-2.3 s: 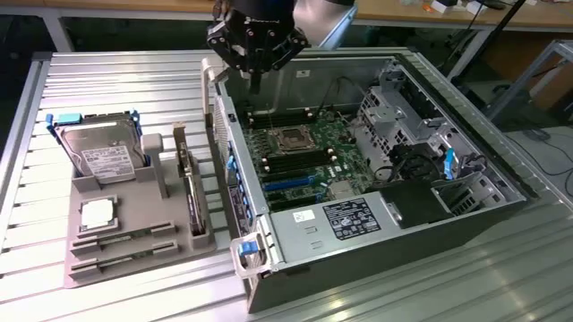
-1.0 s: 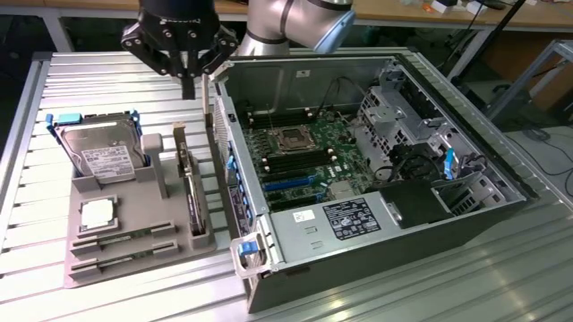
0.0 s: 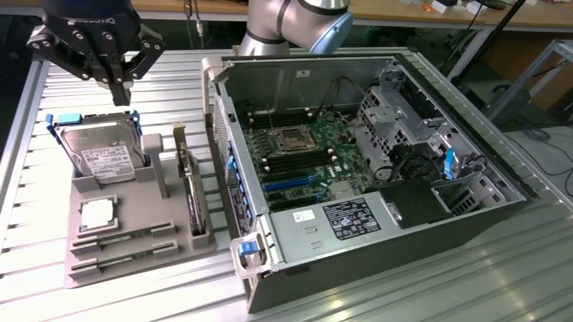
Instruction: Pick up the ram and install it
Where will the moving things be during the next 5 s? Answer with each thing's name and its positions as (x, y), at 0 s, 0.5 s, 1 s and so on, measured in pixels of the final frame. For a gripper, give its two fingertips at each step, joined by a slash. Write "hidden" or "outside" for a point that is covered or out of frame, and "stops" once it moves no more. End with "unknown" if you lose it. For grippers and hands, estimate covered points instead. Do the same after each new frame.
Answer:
gripper: (125, 100)/(125, 100) (122, 101)/(122, 101) (122, 101)/(122, 101) (123, 127)/(122, 127) (134, 165)/(118, 166) (140, 173)/(116, 178) (140, 178)/(118, 185) (140, 182)/(119, 193) (140, 186)/(121, 199) (139, 191)/(123, 205) (138, 195)/(126, 210)

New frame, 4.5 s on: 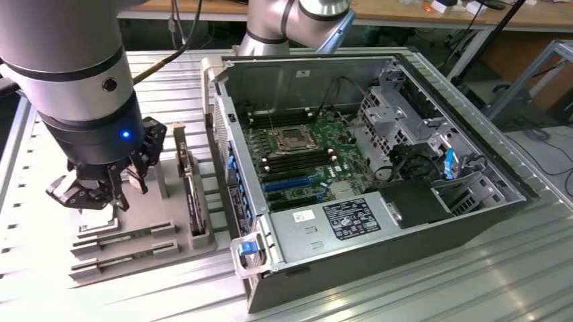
gripper: (139, 191)/(123, 205) (138, 195)/(126, 210) (138, 200)/(128, 216) (137, 204)/(130, 220) (137, 215)/(132, 232) (137, 221)/(134, 238) (136, 224)/(136, 241) (137, 233)/(137, 250) (137, 236)/(138, 253) (137, 243)/(138, 260) (138, 246)/(139, 262)

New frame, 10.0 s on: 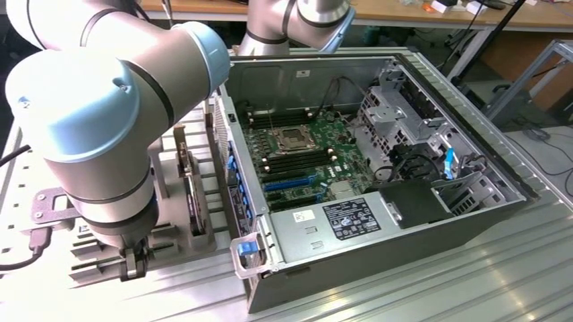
green RAM stick: (124, 258) (123, 256) (120, 251) (116, 241) (108, 234) (100, 227) (92, 219) (113, 209) (134, 198) (155, 187) (176, 177)
gripper: (141, 254)/(141, 257) (141, 254)/(141, 256) (136, 246)/(137, 249) (132, 238)/(132, 241) (127, 230)/(127, 233) (122, 222)/(122, 225) (117, 214)/(117, 217) (112, 207)/(112, 210) (117, 193)/(117, 196) (159, 178)/(159, 181) (194, 172)/(195, 175)

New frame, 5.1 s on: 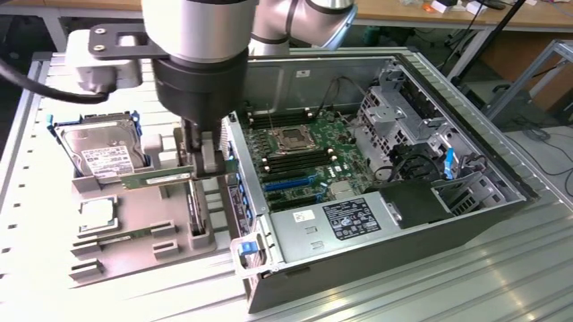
green RAM stick: (180, 174) (192, 165) (219, 153) (248, 143) (279, 135) (291, 129) (303, 123) (314, 118) (326, 112) stops
gripper: (200, 171)/(200, 174) (211, 161)/(212, 164) (235, 150)/(236, 152) (263, 141)/(264, 144) (291, 135)/(292, 137) (316, 129)/(317, 131) (334, 124)/(335, 126) (334, 116)/(335, 118) (335, 111)/(336, 113) stops

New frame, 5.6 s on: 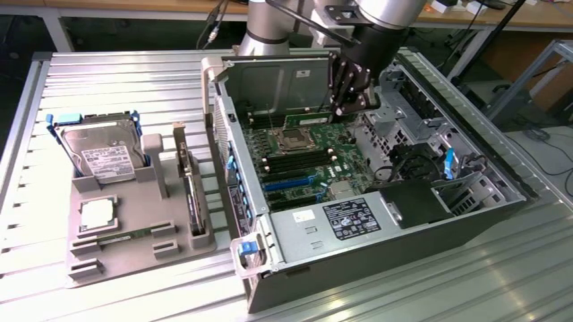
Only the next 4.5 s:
green RAM stick: (322, 117) (319, 123) (316, 128) (312, 133) (310, 138) (307, 143) (304, 148) (303, 152) (301, 156) (300, 158)
gripper: (333, 117)/(334, 119) (330, 124)/(331, 126) (328, 130)/(328, 132) (322, 131)/(323, 133) (320, 135)/(321, 137) (318, 141)/(319, 143) (315, 148)/(316, 150) (313, 153)/(314, 154) stops

